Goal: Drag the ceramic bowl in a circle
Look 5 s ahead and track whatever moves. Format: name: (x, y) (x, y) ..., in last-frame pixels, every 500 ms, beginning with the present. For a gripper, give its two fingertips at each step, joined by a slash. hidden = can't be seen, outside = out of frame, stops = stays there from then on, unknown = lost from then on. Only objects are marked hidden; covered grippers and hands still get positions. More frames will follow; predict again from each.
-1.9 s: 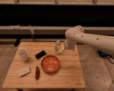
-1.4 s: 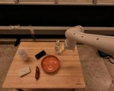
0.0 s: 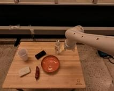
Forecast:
orange ceramic bowl: (50, 64) (50, 64) (50, 64) (50, 64) (50, 64) (50, 64) (52, 63) (54, 63) (57, 62) (64, 65) (66, 72)
robot's right gripper: (60, 52)/(72, 51) (60, 52)/(72, 51) (57, 55)/(69, 53) (53, 60)/(64, 57) (52, 61)/(63, 58) (52, 62)/(63, 58) (54, 63)/(61, 60) (58, 62)/(60, 61) (65, 60)/(65, 60) (71, 62)/(72, 62) (75, 67)/(76, 67)

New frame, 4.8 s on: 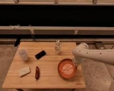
orange ceramic bowl: (67, 69) (65, 76) (58, 76) (52, 73) (49, 67) (53, 61) (58, 59) (61, 61) (61, 66) (60, 67) (59, 67)
robot's right gripper: (75, 65)/(76, 65) (73, 71)/(74, 71) (63, 72)/(64, 72) (58, 67)/(58, 67) (55, 60)/(55, 60) (59, 55)/(60, 55) (66, 55)/(67, 55) (68, 58)/(69, 57) (68, 62)/(69, 61) (64, 65)/(71, 61) (58, 64)/(67, 59)

